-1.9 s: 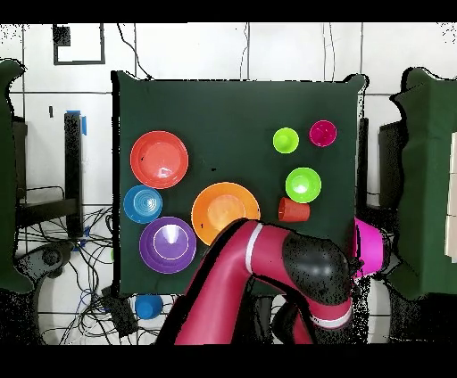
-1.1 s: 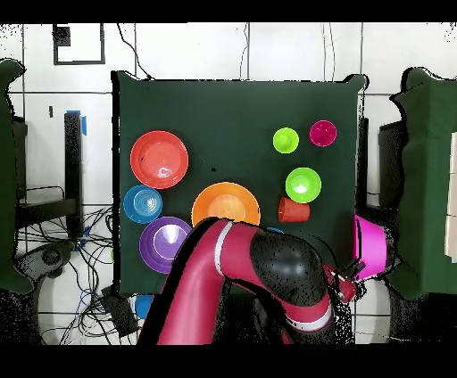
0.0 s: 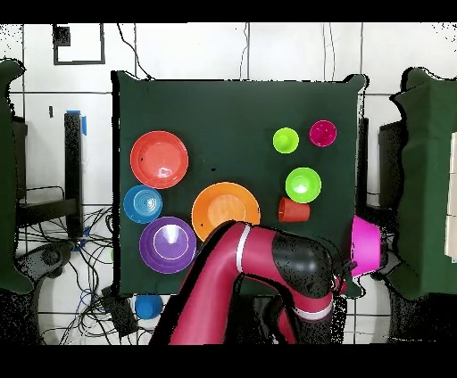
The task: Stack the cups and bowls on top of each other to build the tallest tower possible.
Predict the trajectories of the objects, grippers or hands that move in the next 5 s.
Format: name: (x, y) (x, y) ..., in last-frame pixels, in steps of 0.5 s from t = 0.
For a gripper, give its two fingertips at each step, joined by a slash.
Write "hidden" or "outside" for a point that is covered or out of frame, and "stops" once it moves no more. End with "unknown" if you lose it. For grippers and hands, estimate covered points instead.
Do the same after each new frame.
large pink bowl: (366, 246) (365, 246) (363, 245) (361, 246) (362, 246) (362, 244) (361, 241) (360, 240) (358, 237) (354, 233) (350, 234)
gripper: (354, 260)/(354, 260) (352, 259)/(352, 259) (348, 261)/(348, 261) (346, 260)/(346, 260) (348, 262)/(348, 262) (348, 260)/(348, 260) (345, 257)/(345, 257) (344, 255)/(344, 255) (342, 253)/(342, 253) (336, 250)/(336, 250) (327, 242)/(334, 255)

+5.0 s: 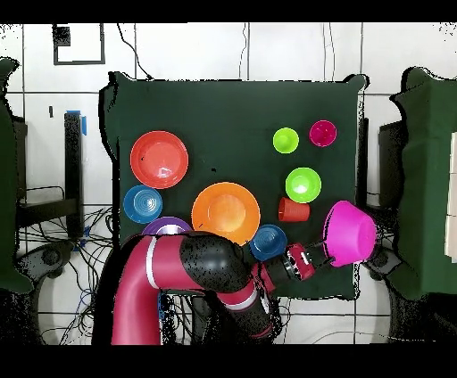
large pink bowl: (350, 234) (350, 235) (373, 234) hidden hidden hidden hidden hidden hidden hidden hidden
gripper: (327, 242)/(334, 255) (327, 244)/(333, 257) (324, 242)/(330, 255) (321, 241)/(327, 254) (311, 236)/(318, 248) (308, 235)/(316, 245) (327, 239)/(336, 250) (331, 234)/(342, 245) (318, 224)/(328, 235) (307, 215)/(317, 225) (300, 206)/(310, 217)

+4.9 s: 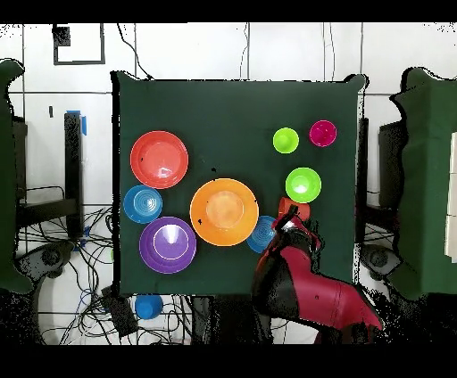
gripper: (299, 205)/(309, 215) (290, 191)/(301, 202) (271, 188)/(282, 198) (241, 191)/(252, 201) (230, 192)/(240, 202) (219, 197)/(229, 206) (219, 207)/(229, 217) (223, 214)/(232, 223) (220, 219)/(228, 228) (216, 210)/(224, 219) (211, 193)/(219, 202)

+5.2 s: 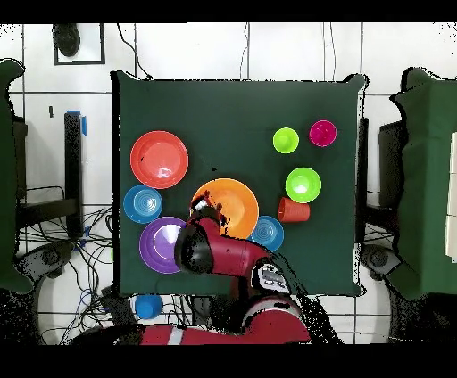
gripper: (210, 192)/(219, 201) (216, 162)/(226, 171) (223, 149)/(232, 158) (224, 160)/(233, 169) (229, 160)/(238, 170) (230, 161)/(239, 171) (227, 158)/(235, 169) (226, 161)/(234, 172) (225, 163)/(233, 174) (225, 164)/(232, 175) (224, 167)/(232, 179)

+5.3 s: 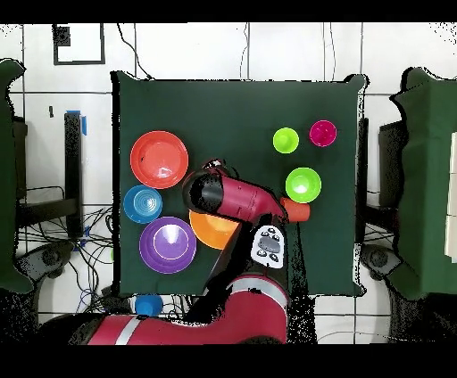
large orange bowl: (224, 215) (224, 215) (226, 215) (221, 232) (223, 244) (223, 245) (224, 249) stops
gripper: (224, 167)/(231, 178) (223, 166)/(230, 178) (223, 166)/(230, 177) (217, 181)/(224, 192) (215, 194)/(221, 205) (215, 194)/(221, 205) (216, 196)/(223, 207) (215, 192)/(221, 203) (215, 189)/(222, 201) (215, 199)/(222, 210) (216, 209)/(222, 221)

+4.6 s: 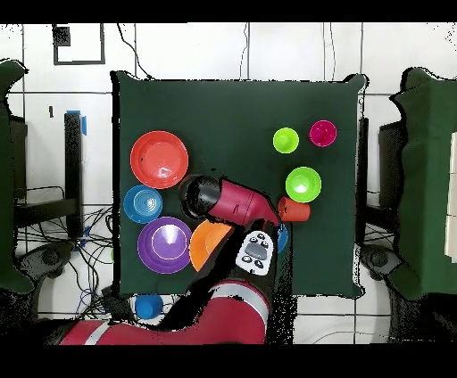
large orange bowl: (224, 250) (224, 252) (224, 255) (228, 252) (240, 220) (248, 182) (262, 165) (252, 165) (235, 168) (231, 164) (232, 159)
small green cup: (286, 141) (286, 141) (286, 141) (286, 141) (286, 141) (286, 141) hidden (289, 129) (283, 139) stops
gripper: (215, 201)/(222, 213) (216, 211)/(223, 222) (221, 219)/(221, 219) (226, 215)/(226, 215) (229, 190)/(229, 190) (240, 152)/(240, 152) (247, 133)/(247, 133) (231, 141)/(231, 141) (213, 147)/(213, 147) (211, 143)/(211, 143) (211, 138)/(211, 138)

